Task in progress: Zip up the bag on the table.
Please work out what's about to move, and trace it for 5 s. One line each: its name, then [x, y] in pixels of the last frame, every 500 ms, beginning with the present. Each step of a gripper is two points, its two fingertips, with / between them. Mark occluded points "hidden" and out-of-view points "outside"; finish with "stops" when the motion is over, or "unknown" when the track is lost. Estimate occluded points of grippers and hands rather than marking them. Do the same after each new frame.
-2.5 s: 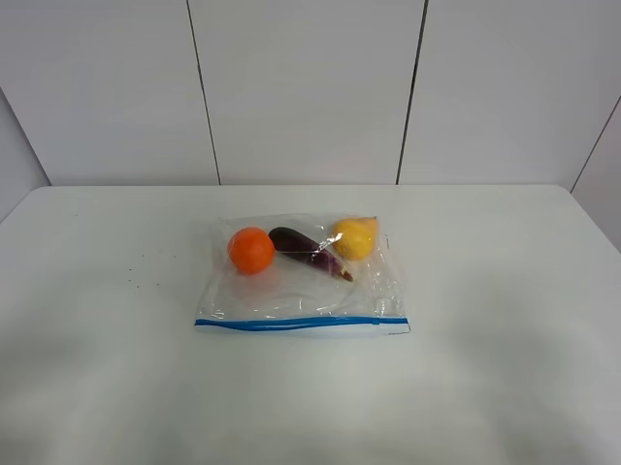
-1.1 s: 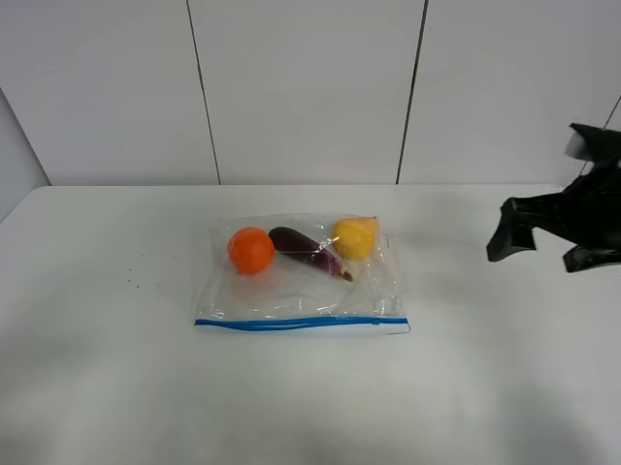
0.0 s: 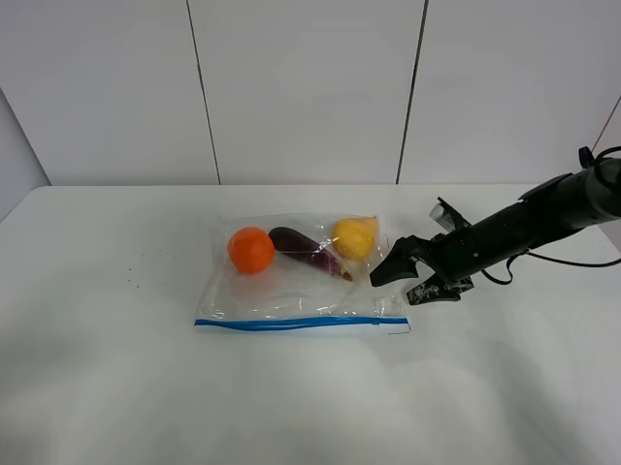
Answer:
clear zip bag with blue zipper and produce: [302, 274] [302, 274] [302, 274] [302, 274] [300, 273] [296, 271] [295, 269] [293, 267] [288, 247] stops
right gripper: [371, 281]/[408, 299] [366, 281]/[401, 299] [362, 287]/[394, 305] [363, 292]/[381, 309] [367, 297]/[383, 308] [371, 302]/[380, 307] [373, 303]/[376, 307] [369, 299]/[372, 304] [360, 264]/[362, 268] [360, 256]/[362, 261] [360, 256]/[362, 261]

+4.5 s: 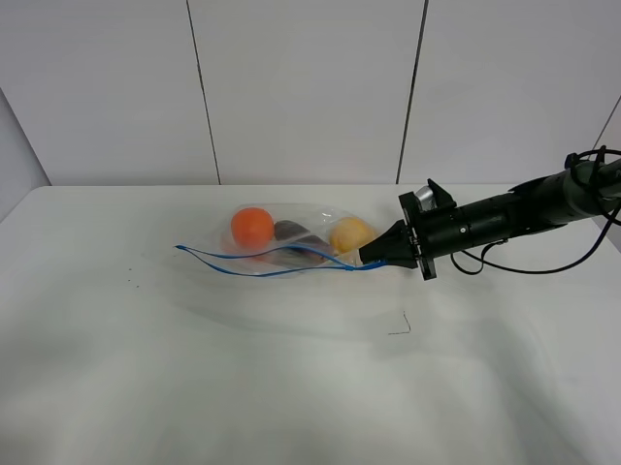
left gripper: outside outside outside outside [93, 157]/[39, 167] [163, 161]/[112, 184] [174, 136]/[138, 177] [168, 102]/[157, 170] [155, 70]/[171, 151] [137, 41]/[163, 123] [153, 76]/[174, 153]

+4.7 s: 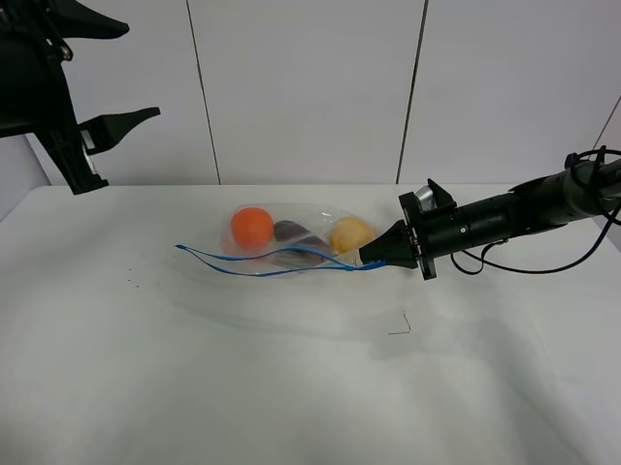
left gripper: [129, 28]/[160, 110] [172, 114]/[184, 187] [251, 177]/[251, 239] [320, 226]/[314, 277] [334, 232]/[329, 282] [346, 237]/[342, 287] [352, 250]/[351, 298] [355, 247]/[355, 290] [358, 253]/[359, 281] [358, 257]/[358, 278] [356, 260]/[356, 275]

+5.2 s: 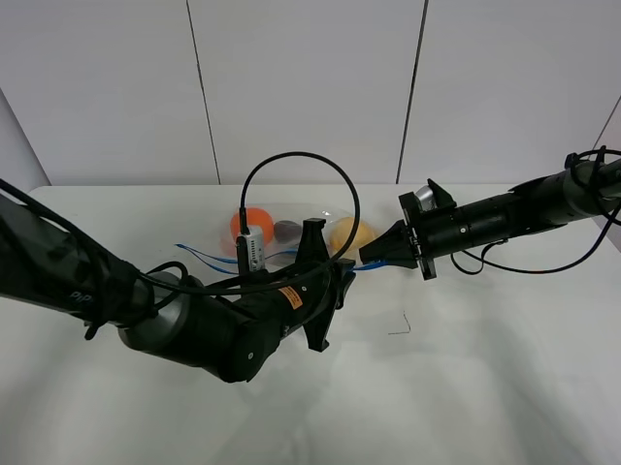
left gripper: [355, 262]/[355, 274] [357, 264]/[357, 272] [343, 261]/[343, 269] [311, 259]/[311, 266] [258, 257]/[258, 264] [222, 250]/[222, 257] [192, 244]/[192, 251] [179, 227]/[181, 265] [141, 214]/[149, 257] [145, 207]/[154, 249] [147, 193]/[155, 234]

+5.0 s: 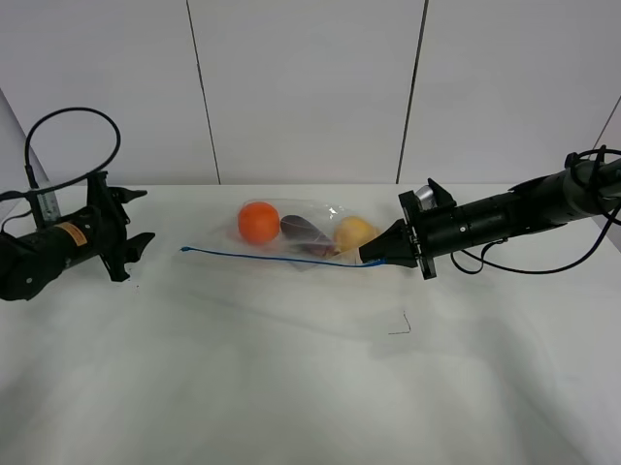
left gripper: [147, 193]/[155, 234] [113, 128]/[122, 174] [97, 102]/[100, 151] [112, 119]/[117, 142] [98, 150]/[109, 170] [33, 201]/[75, 217] [6, 270]/[63, 277] [6, 309]/[62, 310] [0, 364]/[43, 364] outside outside

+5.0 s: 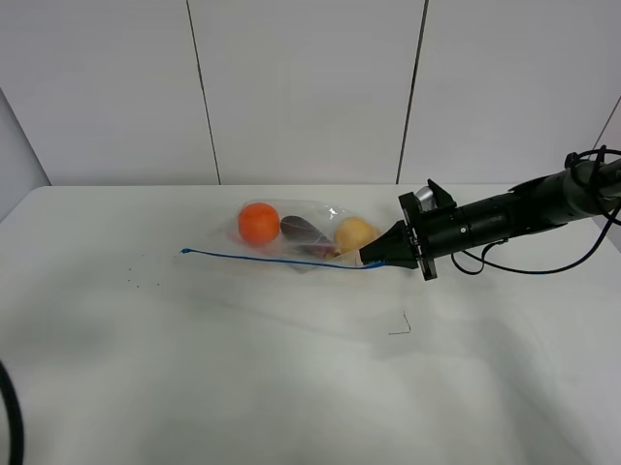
clear zip bag with blue zipper and produce: [290, 235] [290, 235] [290, 235] [290, 238] [292, 256] [292, 264] stops
right gripper: [360, 256]/[362, 261] [360, 256]/[362, 261] [360, 256]/[362, 261] [360, 256]/[363, 263] [372, 239]/[402, 263] [420, 229]/[475, 239] [477, 244]/[548, 243] [535, 322]/[589, 324] [589, 405]/[619, 412] outside outside

